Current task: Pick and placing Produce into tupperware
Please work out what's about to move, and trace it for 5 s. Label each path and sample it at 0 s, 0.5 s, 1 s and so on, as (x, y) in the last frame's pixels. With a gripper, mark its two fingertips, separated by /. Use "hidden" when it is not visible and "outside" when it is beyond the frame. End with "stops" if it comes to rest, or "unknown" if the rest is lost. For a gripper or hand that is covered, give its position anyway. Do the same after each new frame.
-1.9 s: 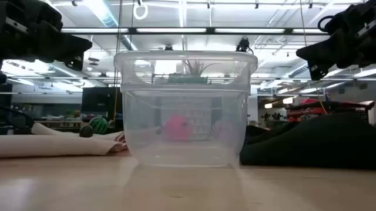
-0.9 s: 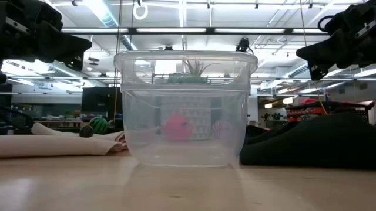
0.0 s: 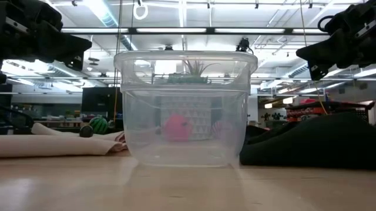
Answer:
robot's left gripper: (90, 46)/(89, 45) (90, 46)/(88, 45) (91, 46)/(88, 44) (90, 46)/(89, 45) (91, 34)/(89, 32) outside outside outside outside outside outside
robot's right gripper: (296, 55)/(295, 55) (296, 55)/(295, 55) (296, 55)/(295, 55) (296, 55)/(295, 55) (296, 55)/(295, 55) (296, 55)/(295, 55) (296, 55)/(295, 55) (296, 54)/(295, 54) (298, 12)/(298, 13) outside outside

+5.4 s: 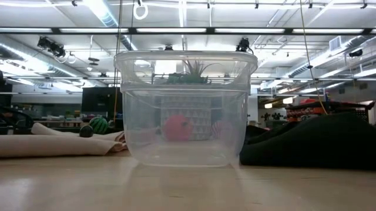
robot's left gripper: outside outside outside (84, 41)/(91, 42) (93, 77)/(104, 78) (90, 92)/(103, 95) (92, 104)/(100, 108) (98, 105)/(106, 110) (96, 108)/(106, 112) (94, 121)/(104, 124) (96, 121)/(106, 124)
robot's right gripper: outside (276, 1)/(276, 2) (274, 12)/(274, 12) (273, 13)/(273, 13) (273, 13)/(273, 13) (273, 13)/(273, 13) (273, 13)/(273, 14) (270, 17)/(271, 17) (267, 21)/(267, 21) stops

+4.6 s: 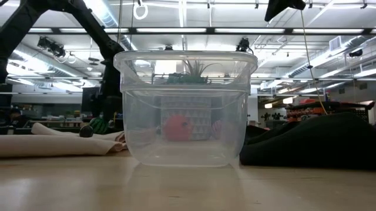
green striped toy watermelon: (99, 126) (102, 126) (102, 127) (105, 127) (110, 126) (112, 123) (124, 98) (155, 44) (186, 0) (222, 1) (218, 27)
robot's left gripper: (94, 121)/(105, 124) (97, 122)/(107, 124) (99, 123)/(111, 124) (97, 130)/(109, 131) (102, 132)/(113, 134) (105, 132)/(114, 133) (121, 110)/(131, 107) (165, 48)/(172, 33) (196, 10)/outside (224, 22)/outside (210, 55)/(237, 25)

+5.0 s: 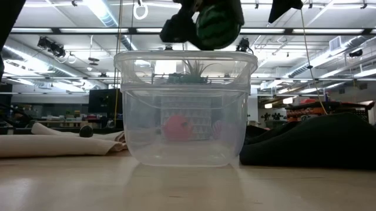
green striped toy watermelon: (218, 27) (192, 24) (187, 45) (183, 57) (175, 75) (177, 76) (176, 120) (172, 124) stops
robot's left gripper: (210, 55)/(237, 25) (180, 50)/(217, 15) (183, 78)/(194, 52) (180, 90)/(182, 69) (174, 105)/(171, 88) (177, 105)/(176, 89) (177, 106)/(176, 87) (176, 103)/(177, 85) (220, 41)/(232, 10) outside outside
robot's right gripper: (271, 22)/(271, 22) (271, 22)/(271, 23) (271, 22)/(271, 22) (271, 22)/(271, 22) (271, 22)/(271, 22) (271, 22)/(271, 22) (271, 22)/(271, 22) (271, 22)/(271, 22) (271, 22)/(271, 22) (278, 19)/(279, 19) (286, 16)/(286, 17)

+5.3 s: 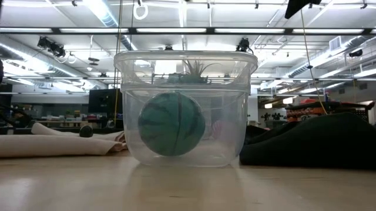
robot's left gripper: outside (147, 15)/(152, 5) (130, 29)/(135, 20) (129, 31)/(134, 23) stops
robot's right gripper: (287, 19)/(287, 19) (272, 59)/(273, 59) (259, 94)/(268, 95) (256, 110)/(273, 111) (256, 121)/(274, 123) (256, 129)/(274, 130) (257, 129)/(272, 130) (257, 130)/(273, 131) (260, 130)/(269, 131) (261, 130)/(267, 131) (257, 122)/(263, 123)

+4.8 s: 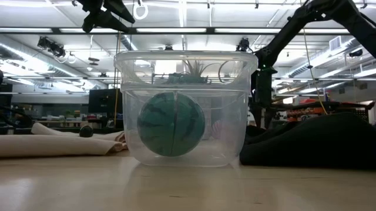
small pink toy fruit: hidden (254, 105) (224, 55) hidden hidden hidden (172, 39) (193, 65) (201, 79) stops
robot's left gripper: (129, 31)/(135, 23) (129, 31)/(135, 23) (129, 31)/(135, 23) (128, 33)/(133, 24) (115, 32)/(120, 23) (109, 27)/(112, 18) (106, 30)/(109, 21) stops
robot's right gripper: (259, 129)/(265, 130) (251, 102)/(256, 104) (222, 48)/(226, 53) outside outside outside (174, 23)/(175, 32) (196, 61)/(195, 67) (205, 73)/(204, 78) stops

